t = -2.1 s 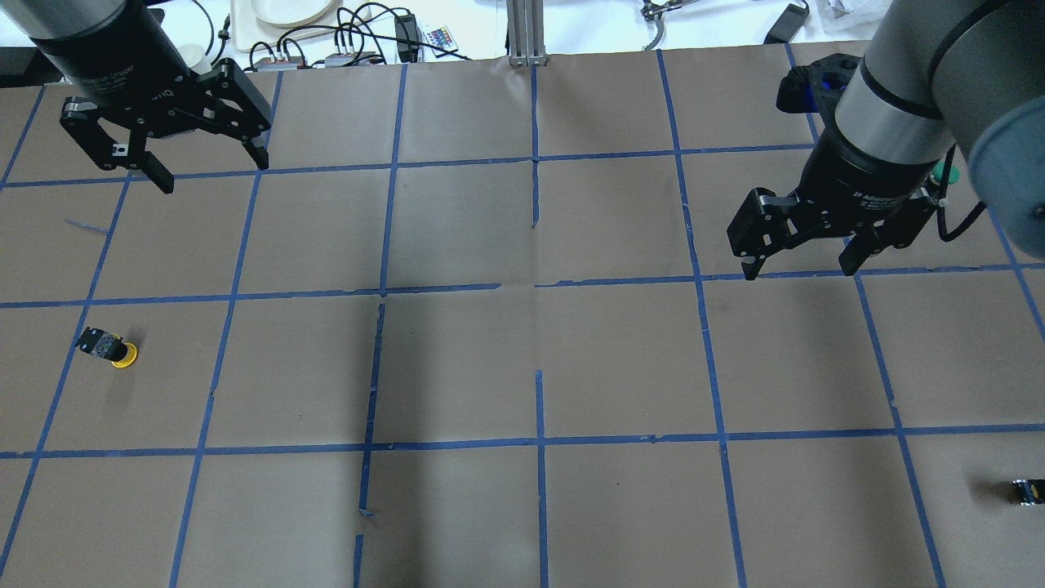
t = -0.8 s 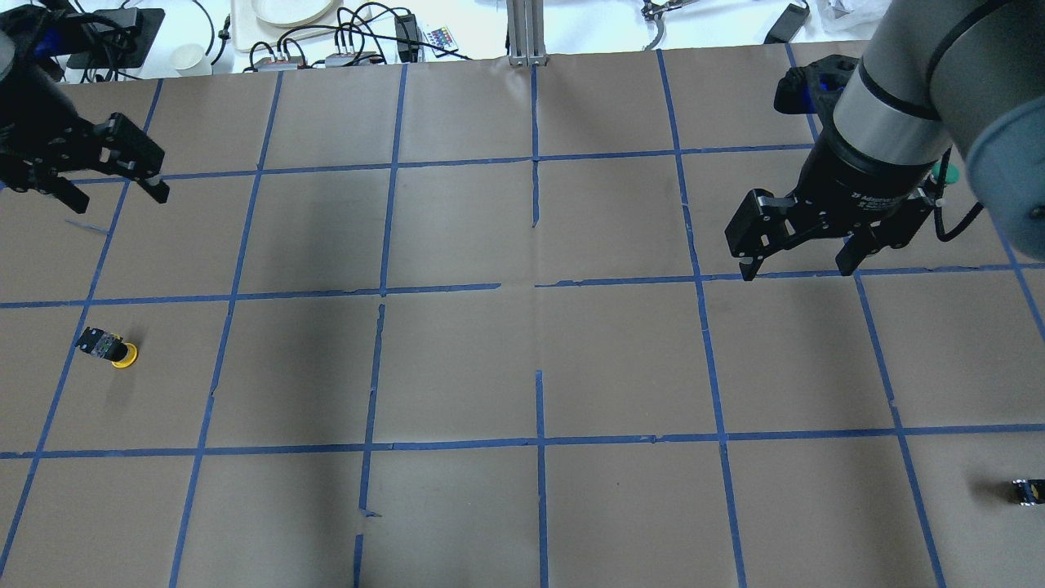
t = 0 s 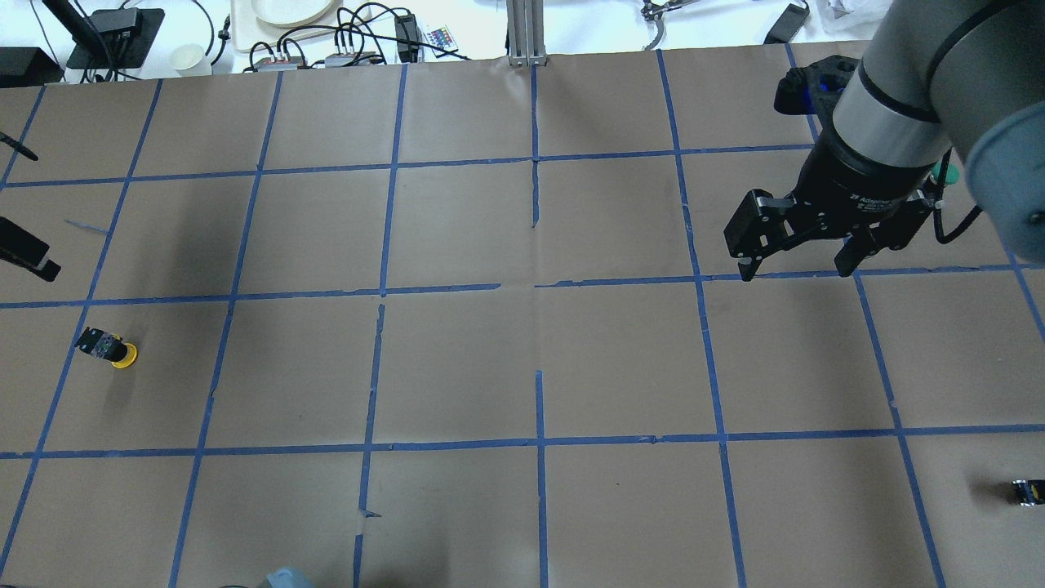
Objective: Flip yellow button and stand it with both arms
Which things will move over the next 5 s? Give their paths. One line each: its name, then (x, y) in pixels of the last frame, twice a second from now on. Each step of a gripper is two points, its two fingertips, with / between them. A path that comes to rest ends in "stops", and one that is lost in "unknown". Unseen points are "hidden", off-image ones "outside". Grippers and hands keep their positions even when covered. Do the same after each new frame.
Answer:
yellow push button: (108, 346) (108, 346) (108, 346) (108, 346) (108, 346) (132, 327) (214, 287) (337, 240) (459, 192) (482, 169) (503, 147)
robot's left gripper: (4, 292)/(58, 301) (55, 327)/(102, 340) (71, 332)/(113, 350) (74, 331)/(109, 348) (87, 337)/(102, 344) (116, 306)/(131, 314) (246, 270)/(259, 272) (368, 236)/(377, 232) (439, 207)/(442, 191) (459, 163)/(455, 140) (483, 168)/(480, 145)
robot's right gripper: (749, 273)/(839, 270) (750, 273)/(839, 270) (749, 274)/(839, 270) (749, 274)/(838, 270) (750, 274)/(840, 271) (750, 275)/(841, 271) (750, 272)/(840, 271) (684, 246)/(769, 285) (639, 190)/(698, 267) (626, 125)/(656, 221) (611, 89)/(626, 181)

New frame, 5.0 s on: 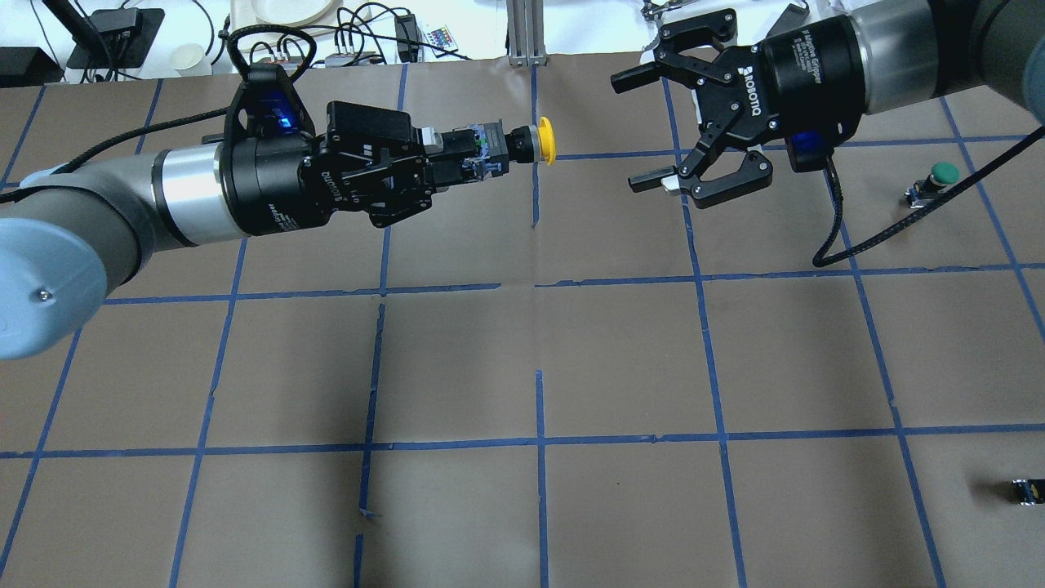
yellow push button: (503, 147) (506, 150) (506, 150) (505, 147) (504, 146) (503, 144) (504, 143) (509, 139) (522, 136) (628, 171) (784, 261)
robot's left gripper: (483, 167)/(480, 144) (485, 169)/(482, 147) (484, 168)/(482, 146) (484, 166)/(481, 144) (483, 164)/(479, 142) (482, 164)/(479, 141) (482, 164)/(479, 141) (482, 170)/(479, 143) (461, 192)/(454, 131) (372, 255)/(392, 215) (227, 252)/(283, 241)
robot's right gripper: (612, 91)/(628, 183) (571, 101)/(587, 192) (549, 113)/(566, 203) (544, 100)/(558, 190) (536, 97)/(548, 184) (531, 102)/(543, 184) (525, 126)/(530, 165) (528, 123)/(533, 163) (551, 118)/(556, 156) (653, 148)/(666, 185) (774, 240)/(809, 262)

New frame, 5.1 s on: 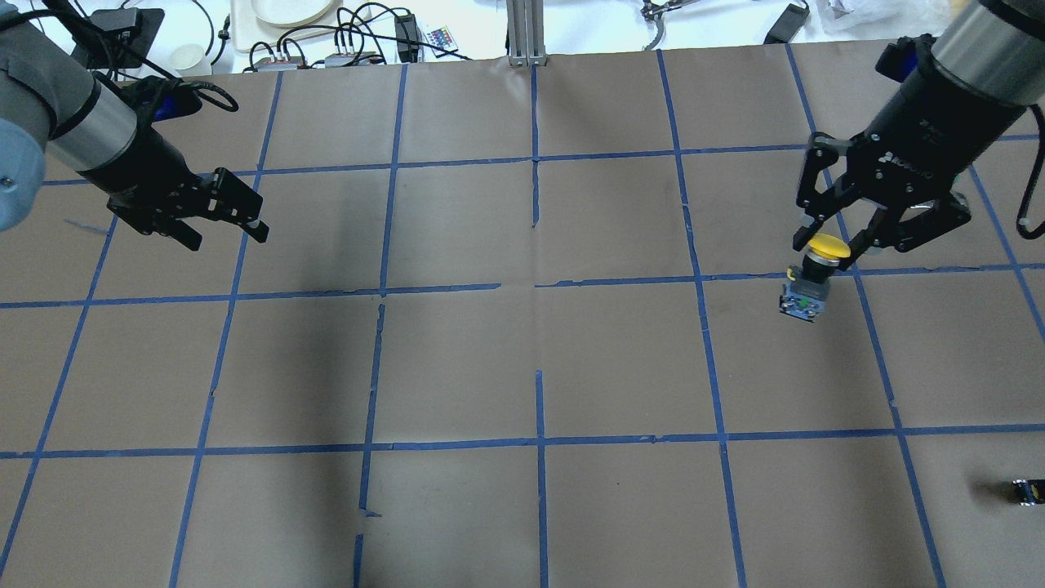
yellow push button: (813, 279) (853, 262) (921, 272) (949, 282) (965, 291) (981, 301) (977, 304) (975, 306) (973, 309) stops
robot's left gripper: (207, 244)/(268, 235) (215, 199)/(289, 194) (235, 190)/(313, 186) (227, 176)/(307, 173) (222, 186)/(303, 184) (212, 194)/(293, 193) (212, 191)/(294, 190) (219, 185)/(301, 181) stops
robot's right gripper: (798, 245)/(835, 263) (859, 234)/(896, 237) (914, 252)/(948, 250) (964, 267)/(995, 264) (980, 277)/(1007, 273) (983, 287)/(1009, 283) (976, 291)/(1002, 287) (976, 292)/(1001, 289) (976, 295)/(1001, 291) (970, 296)/(1015, 290) (983, 297)/(1038, 290)

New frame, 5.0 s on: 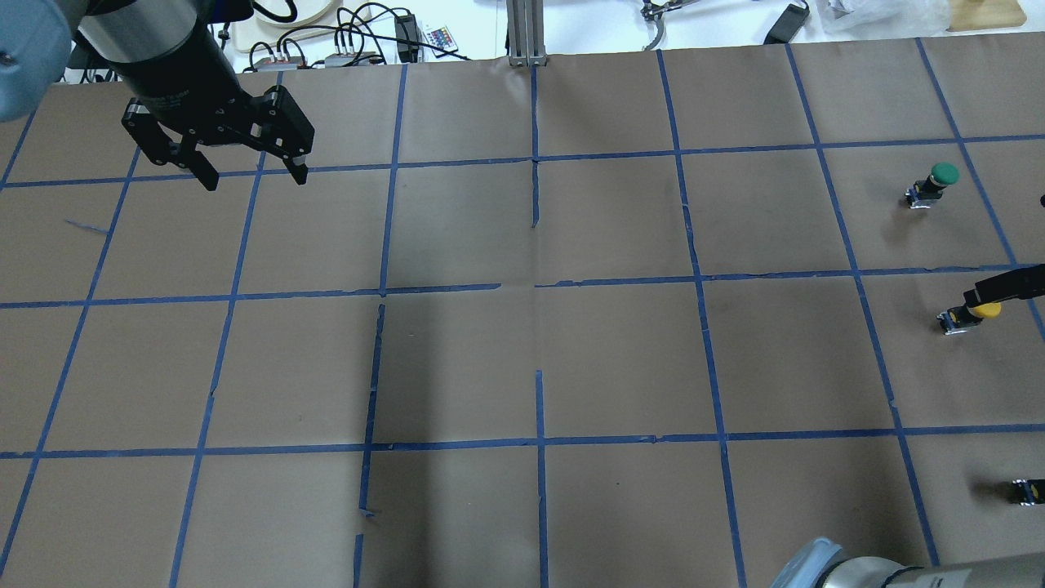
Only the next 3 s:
robot's right gripper: (981, 297)/(1034, 290) (968, 283)/(1043, 287) (883, 246)/(970, 260) (780, 224)/(872, 232) (736, 251)/(829, 251) (757, 235)/(851, 240) (762, 235)/(857, 241)

